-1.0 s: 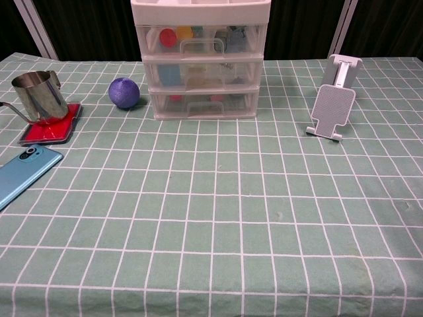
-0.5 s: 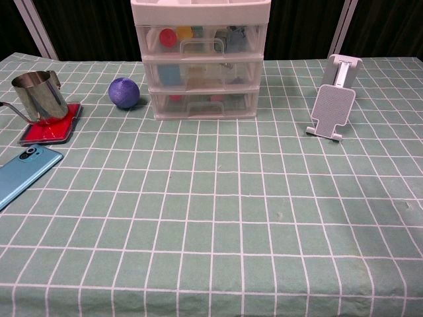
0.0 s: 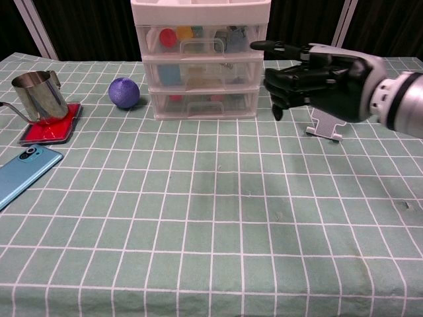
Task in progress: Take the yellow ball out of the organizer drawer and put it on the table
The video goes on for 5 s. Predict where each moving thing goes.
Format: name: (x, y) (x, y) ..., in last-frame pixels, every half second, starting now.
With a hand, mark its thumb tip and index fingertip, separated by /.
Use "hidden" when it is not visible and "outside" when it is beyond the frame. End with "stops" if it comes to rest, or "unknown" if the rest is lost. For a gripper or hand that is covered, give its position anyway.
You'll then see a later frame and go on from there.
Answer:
yellow toy ball: (184, 33) (184, 33) (180, 31) (177, 34) (175, 38) (175, 38) (174, 40) (172, 48) (172, 60) (172, 65) (173, 65)
clear plastic drawer: (202, 36) (202, 36) (194, 34) (191, 36) (191, 42) (191, 42) (190, 45) (192, 54) (197, 66) (199, 71) (199, 71)
white plastic drawer organizer: (202, 57) (202, 57) (195, 57) (192, 57) (192, 57) (192, 57) (192, 58) (193, 59) stops
black and silver robot hand: (252, 46)/(267, 73) (191, 52)/(197, 67) (177, 51)/(184, 65) (171, 54)/(179, 68) (186, 69)/(190, 94) (198, 30)/(215, 87) (207, 32)/(220, 67) (208, 57)/(227, 75) (213, 71)/(241, 90) (247, 65)/(262, 38) (231, 42)/(208, 6)

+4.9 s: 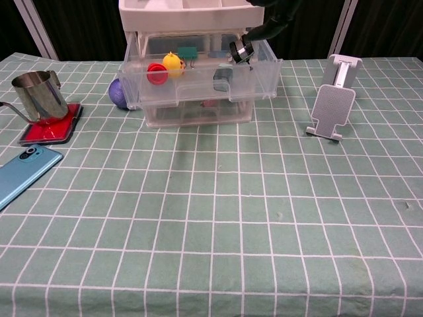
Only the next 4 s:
yellow toy ball: (172, 65) (173, 65) (173, 65) (175, 60) (182, 41) (203, 77) (208, 197) (198, 205) (203, 206)
black and silver robot hand: (243, 38)/(225, 0) (186, 58)/(142, 32) (187, 72)/(152, 54) (186, 68)/(160, 55) (192, 52)/(169, 38) (215, 91)/(187, 72) (220, 205)/(194, 193) (242, 176)/(166, 125) outside

